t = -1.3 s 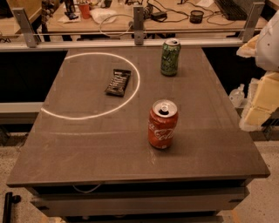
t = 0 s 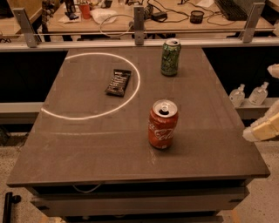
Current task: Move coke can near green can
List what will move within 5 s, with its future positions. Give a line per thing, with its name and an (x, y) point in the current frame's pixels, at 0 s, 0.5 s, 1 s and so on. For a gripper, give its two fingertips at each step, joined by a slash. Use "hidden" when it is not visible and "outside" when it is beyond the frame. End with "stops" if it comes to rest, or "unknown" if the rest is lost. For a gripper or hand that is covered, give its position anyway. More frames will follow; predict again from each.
robot gripper: (245, 134)/(269, 69) (233, 144)/(255, 77) (221, 153)/(240, 84) (212, 150)/(232, 82) (204, 150)/(226, 83) (185, 151)/(212, 89) (169, 155)/(197, 98) (162, 156)/(190, 100) (154, 155)/(183, 100) (150, 140)/(173, 107) (151, 130)/(170, 106)

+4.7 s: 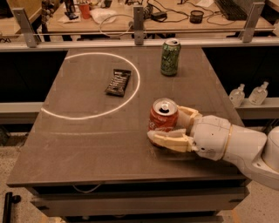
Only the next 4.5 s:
red Coca-Cola can: (163, 123) (165, 118) (178, 104) (198, 89) (222, 79) (221, 69) (205, 63) (194, 59) (193, 57) (192, 60)
robot gripper: (149, 135)/(169, 109) (152, 128)/(170, 105) (165, 113)/(184, 94) (185, 96)/(204, 80) (209, 84)/(228, 71) (208, 73)/(225, 62) (193, 67)/(209, 57) (183, 63)/(198, 53) (182, 61)/(197, 52) (182, 63)/(196, 54)

